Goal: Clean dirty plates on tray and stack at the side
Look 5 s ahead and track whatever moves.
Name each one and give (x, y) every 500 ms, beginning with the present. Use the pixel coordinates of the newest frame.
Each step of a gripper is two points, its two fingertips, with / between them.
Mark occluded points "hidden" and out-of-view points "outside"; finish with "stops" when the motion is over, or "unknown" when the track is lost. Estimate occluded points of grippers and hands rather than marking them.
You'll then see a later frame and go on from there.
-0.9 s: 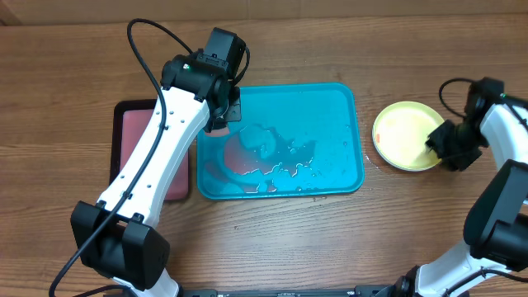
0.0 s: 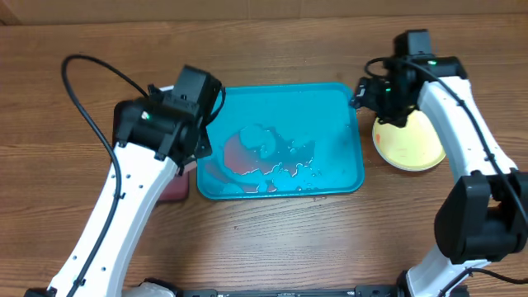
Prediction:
green and pink sponge: (185, 157) (168, 153) hidden hidden (167, 148) hidden hidden hidden hidden hidden hidden
robot's left gripper: (179, 148)/(179, 148) (159, 150)/(159, 150) (163, 139)/(163, 139) (162, 145)/(162, 145) (139, 152)/(179, 148) (157, 115)/(204, 113) (162, 116)/(208, 114) stops
robot's right gripper: (348, 106)/(377, 116) (339, 108)/(369, 117) (339, 108)/(370, 117) (339, 108)/(370, 118) (340, 109)/(370, 118) (346, 104)/(386, 112) (385, 96)/(437, 101) (404, 121)/(460, 127) (408, 86)/(464, 89) (385, 151)/(430, 149) (378, 165)/(421, 162)

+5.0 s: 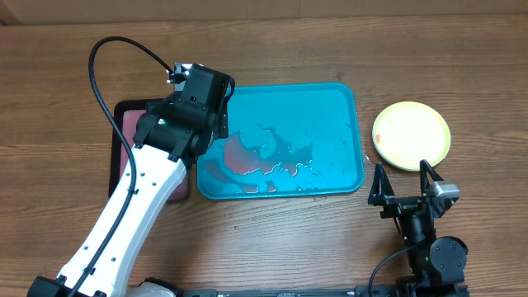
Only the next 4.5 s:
robot's left gripper: (162, 116)/(208, 114) (162, 116)/(208, 114) (162, 116)/(208, 114) (164, 107)/(214, 107) (146, 155)/(194, 159) (145, 172)/(191, 177) stops

